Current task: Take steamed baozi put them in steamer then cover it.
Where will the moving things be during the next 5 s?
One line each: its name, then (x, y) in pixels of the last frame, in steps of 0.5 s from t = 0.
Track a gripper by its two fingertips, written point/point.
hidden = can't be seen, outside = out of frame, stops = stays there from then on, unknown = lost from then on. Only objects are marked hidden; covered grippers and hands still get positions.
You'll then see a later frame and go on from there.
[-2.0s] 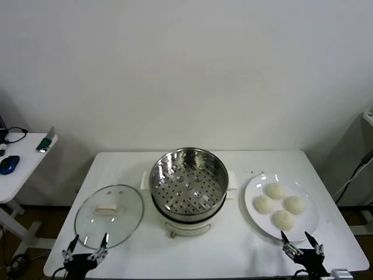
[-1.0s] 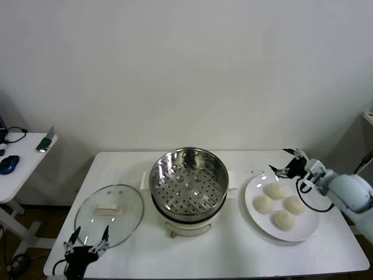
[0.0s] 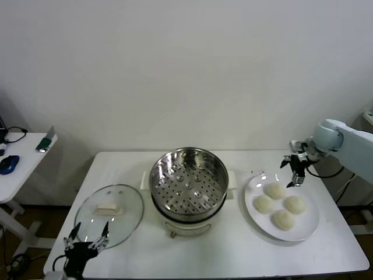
white baozi: (275, 191) (274, 191) (274, 190) (273, 187) (258, 160) (224, 145) (196, 165) (194, 170) (190, 170) stops
robot's right gripper: (281, 170)/(286, 190) (276, 178)/(280, 197) (272, 182)/(275, 199) (273, 180)/(275, 195) (250, 142)/(258, 157) (199, 146)/(216, 156) (185, 165)/(203, 169) (183, 170)/(200, 173) (180, 169)/(197, 172) (181, 165)/(201, 169) (204, 145)/(223, 159)

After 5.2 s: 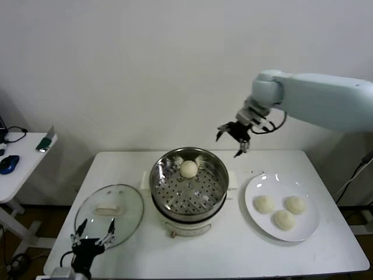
white baozi: (264, 204) (264, 204) (264, 204) (264, 204) (264, 203) (263, 195) (250, 184) (220, 181) (190, 177) (171, 177) (170, 182)
robot's left gripper: (86, 220)/(112, 219) (84, 219)/(111, 218) (82, 219)/(109, 218) (82, 220)/(109, 219) (81, 219)/(108, 218) (82, 218)/(109, 217) (84, 216)/(110, 215) (84, 214)/(110, 213) stops
robot's right gripper: (226, 142)/(242, 161) (266, 169)/(274, 191) (269, 187)/(274, 208) (264, 193)/(268, 213) (261, 196)/(264, 214) (263, 191)/(265, 207) (252, 158)/(256, 174) (202, 139)/(206, 157) (174, 160)/(178, 178) (170, 172)/(173, 190) (170, 175)/(172, 192)

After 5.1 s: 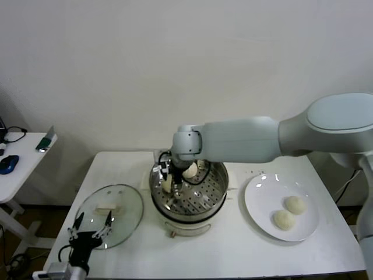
white baozi: (284, 220) (284, 220) (284, 220) (284, 220) (284, 220) (284, 220) (284, 220) (283, 219) (279, 205) (251, 163) (216, 171)
robot's right gripper: (169, 175)/(172, 193) (175, 166)/(178, 188) (223, 151)/(226, 174) (267, 174)/(272, 197) (282, 197)/(287, 220) (282, 203)/(287, 225) (282, 208)/(286, 230) (281, 209)/(285, 228) (277, 200)/(282, 218) (246, 151)/(258, 168) (194, 164)/(216, 173)

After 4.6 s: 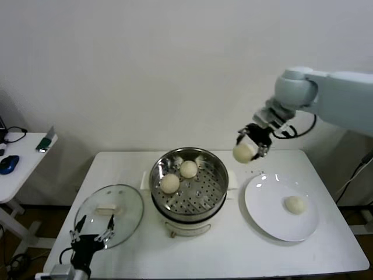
white baozi: (244, 153) (209, 176) (190, 194) (187, 202) stops
robot's right gripper: (234, 146)/(249, 162) (190, 172)/(211, 179) (177, 194)/(198, 196) (177, 202)/(197, 204) (176, 199)/(201, 203) (208, 159)/(230, 172) (274, 153)/(289, 173) (292, 177)/(302, 197) (294, 191)/(303, 211) (293, 194)/(299, 213) (292, 195)/(298, 211)

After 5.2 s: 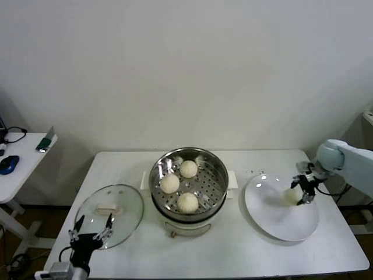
white baozi: (293, 197) (271, 154) (219, 152) (208, 176) (209, 183) stops
robot's left gripper: (83, 216)/(109, 214) (85, 213)/(111, 212) (84, 211)/(110, 210) (83, 211)/(109, 210) (83, 212)/(109, 210) (82, 211)/(109, 209) (82, 210)/(109, 208) (82, 207)/(109, 207) (79, 203)/(105, 204) (76, 206)/(103, 208) (65, 207)/(91, 215)
robot's right gripper: (290, 189)/(296, 205) (269, 148)/(276, 165) (219, 143)/(226, 162) (208, 167)/(212, 185) (208, 174)/(212, 192) (207, 170)/(211, 192) (206, 147)/(208, 169) (234, 119)/(225, 138) (273, 121)/(256, 134) (298, 157)/(278, 163) (306, 191)/(284, 192)

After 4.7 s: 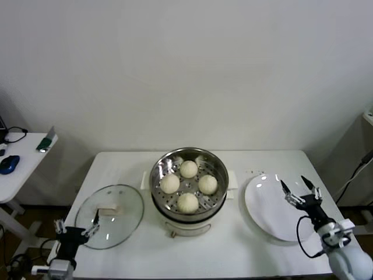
glass lid with white handle: (109, 216) (109, 216) (109, 216) (109, 216) (109, 216) (109, 216) (109, 216) (105, 210) (103, 193) (101, 174) (143, 169)
robot's left gripper: (71, 206)/(98, 209) (68, 207)/(91, 216) (83, 204)/(96, 214) (92, 202)/(101, 213) (98, 198)/(106, 210) (100, 195)/(105, 205) (104, 200)/(105, 203) (101, 198)/(102, 199) (87, 180)/(88, 181) (86, 156)/(87, 157) (126, 150)/(127, 151)
robot's right gripper: (303, 174)/(282, 177) (305, 197)/(283, 197) (296, 207)/(275, 208) (295, 210)/(274, 210) (296, 212)/(275, 212) (296, 215)/(275, 215) (294, 216)/(273, 216) (295, 218)/(274, 218) (296, 219)/(274, 219) (292, 215)/(270, 217) (293, 212)/(271, 214)

